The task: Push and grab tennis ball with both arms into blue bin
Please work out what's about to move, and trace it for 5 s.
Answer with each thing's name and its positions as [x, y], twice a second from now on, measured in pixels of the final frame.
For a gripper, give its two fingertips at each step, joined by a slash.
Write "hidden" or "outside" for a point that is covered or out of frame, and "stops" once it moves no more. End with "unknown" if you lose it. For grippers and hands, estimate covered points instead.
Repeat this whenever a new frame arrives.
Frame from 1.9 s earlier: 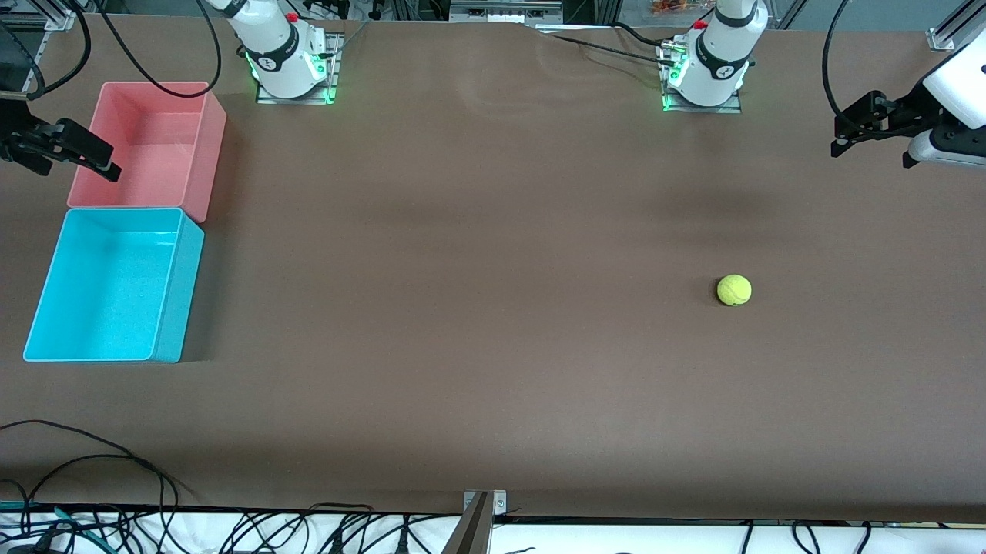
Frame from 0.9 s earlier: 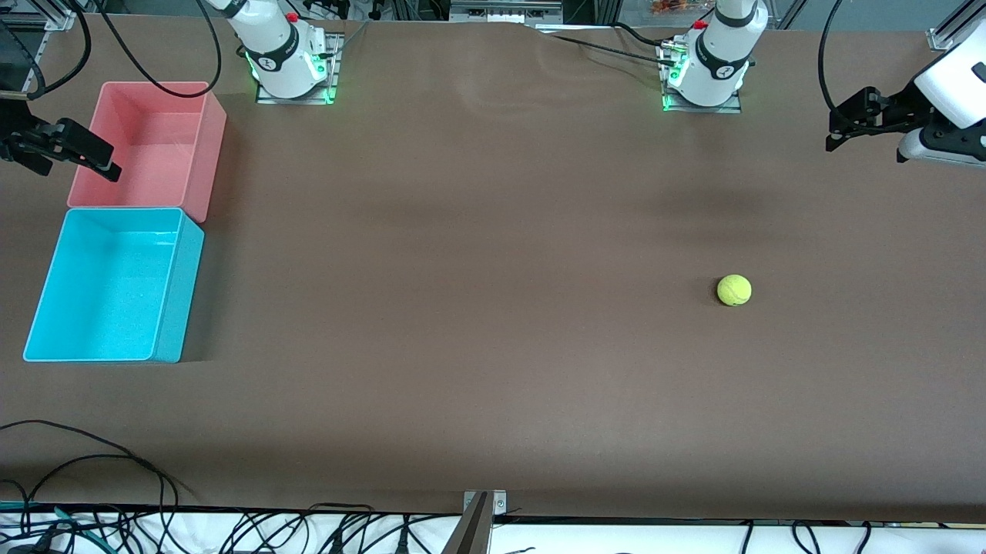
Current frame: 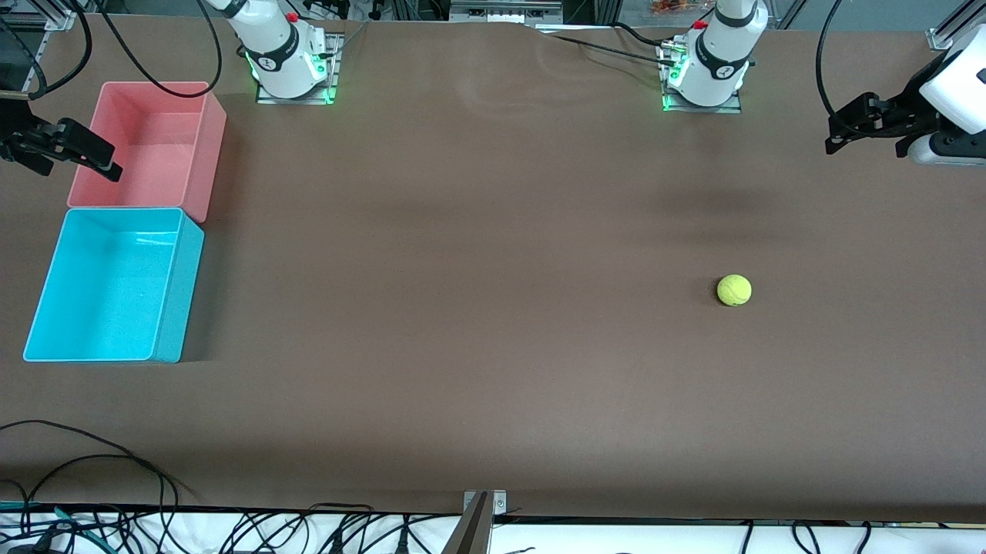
robot's left gripper: [830, 146]/[894, 150] [825, 145]/[889, 148] [815, 143]/[879, 148] [814, 144]/[877, 149] [811, 163]/[871, 165] [807, 189]/[863, 190] [805, 200]/[858, 200] [784, 215]/[832, 213] [764, 226]/[809, 225] [752, 232]/[794, 231] [746, 233]/[776, 232]

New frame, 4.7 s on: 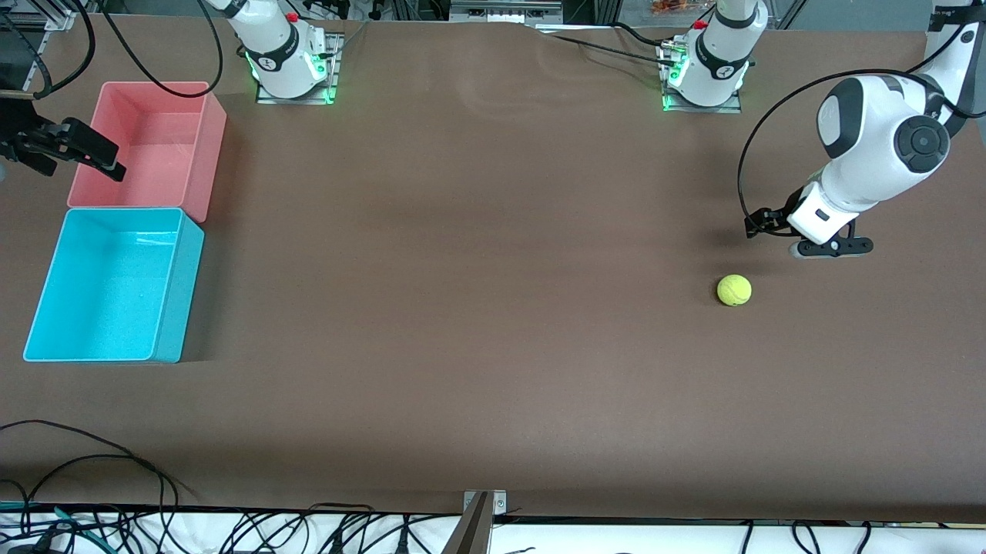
robot's left gripper: [749, 232]/[789, 231] [745, 234]/[772, 233] [756, 235]/[756, 235] [757, 235]/[758, 235] [762, 243]/[762, 244] [761, 257]/[762, 257] [767, 266]/[768, 266] [767, 279]/[767, 279] [760, 279]/[760, 280] stops

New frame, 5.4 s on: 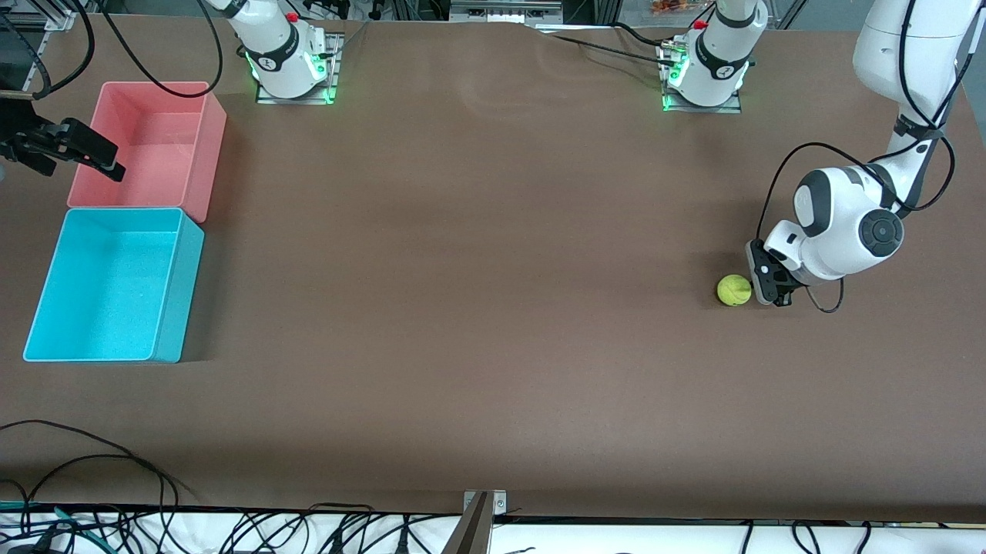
yellow tennis ball: [735, 289] [729, 290] [659, 301] [572, 315] [476, 332] [391, 350] [322, 370] [260, 391] [241, 414] [236, 430] [237, 434]
robot's left gripper: [754, 285]/[754, 285] [754, 289]/[754, 289] [702, 294]/[702, 294] [688, 290]/[688, 291] [711, 280]/[712, 282] [733, 258]/[750, 285] [761, 235]/[792, 273] [802, 220]/[845, 256] [811, 218]/[857, 251] stops
robot's right gripper: [54, 170]/[118, 175] [54, 170]/[118, 175] [54, 170]/[117, 175] [54, 170]/[118, 175] [80, 185]/[140, 190] [144, 245]/[192, 248] [205, 301]/[249, 303] [229, 374]/[271, 362] [221, 409]/[264, 390] [221, 415]/[263, 394] [211, 421]/[255, 399]

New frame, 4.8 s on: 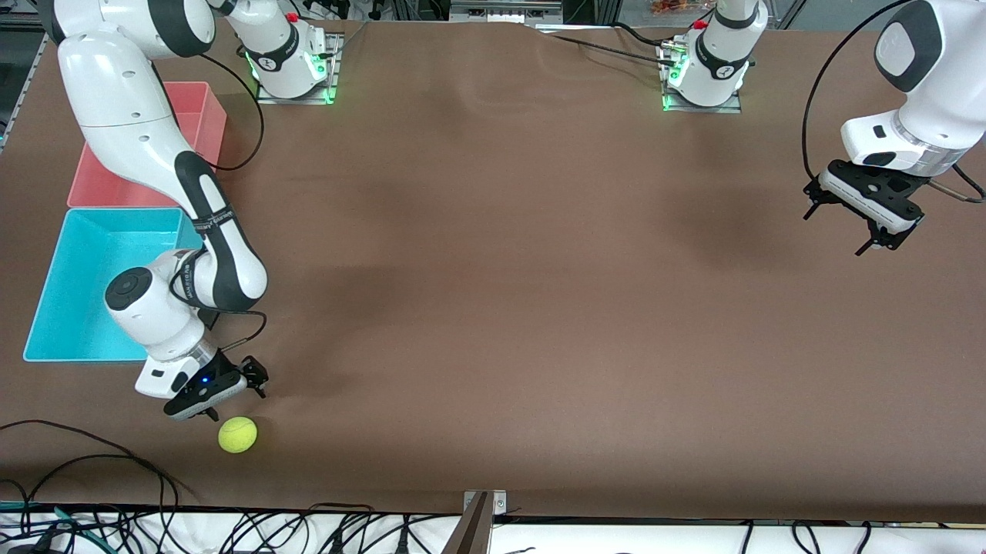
yellow tennis ball: [237, 434] [237, 434] [237, 434] [236, 435] [236, 437] [233, 428] [230, 416] [218, 394] [192, 362] [140, 313] [96, 265]
robot's left gripper: [810, 218]/[857, 250] [812, 214]/[862, 244] [813, 212]/[864, 241] [812, 210]/[863, 239] [814, 200]/[868, 228] [816, 183]/[873, 209] [822, 156]/[882, 179] [834, 119]/[899, 134] [833, 99]/[900, 103] [823, 96]/[890, 97] [823, 99]/[889, 100]
robot's right gripper: [217, 417]/[260, 396] [202, 432]/[248, 412] [215, 444]/[260, 425] [214, 446]/[258, 429] [221, 448]/[253, 435] [223, 442]/[254, 428] [218, 427]/[249, 414] [211, 404]/[242, 392] [190, 377]/[221, 365] [134, 326]/[168, 316] [79, 269]/[115, 261]

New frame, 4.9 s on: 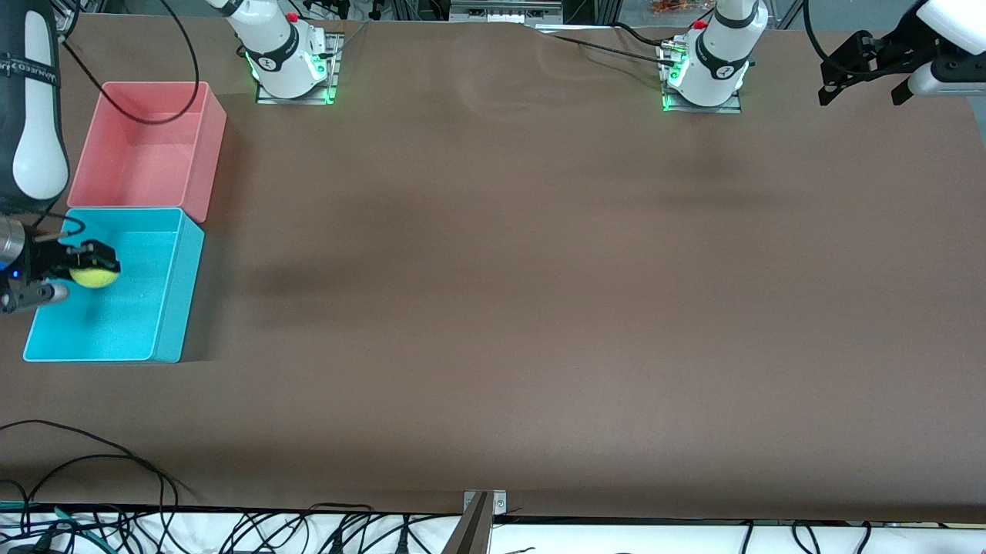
yellow tennis ball: [94, 269] [115, 232] [144, 231] [154, 236] [161, 238] stops
robot's right gripper: [80, 276]/[116, 268] [104, 238]/[134, 232] [135, 236]/[161, 231] [147, 240]/[172, 236] [142, 245]/[171, 240] [127, 245]/[157, 239] [48, 243]/[92, 233] [34, 249]/[88, 239] [67, 215]/[129, 211] [56, 177]/[117, 177] [51, 170]/[111, 170]

